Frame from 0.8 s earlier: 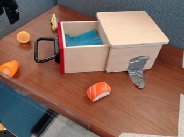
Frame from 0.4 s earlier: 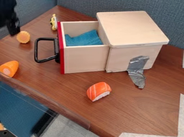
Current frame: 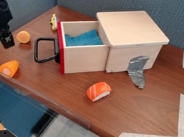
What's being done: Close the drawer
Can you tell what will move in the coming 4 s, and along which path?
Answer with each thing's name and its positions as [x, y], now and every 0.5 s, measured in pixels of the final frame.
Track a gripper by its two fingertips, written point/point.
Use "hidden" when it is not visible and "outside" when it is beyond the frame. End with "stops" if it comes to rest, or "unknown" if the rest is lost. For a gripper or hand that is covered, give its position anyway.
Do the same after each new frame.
wooden drawer with red front and black handle: [78, 47] [78, 47] [78, 47] [78, 47] [84, 47] [95, 47] [107, 46] [119, 45] [122, 45]
black robot gripper: [9, 47]/[5, 41] [15, 51]/[10, 44] [21, 54]/[16, 48] [26, 60]/[21, 52] [36, 59]/[31, 51] [47, 58]/[41, 49] [60, 56]/[53, 46] [73, 53]/[65, 44] [74, 51]/[67, 43]

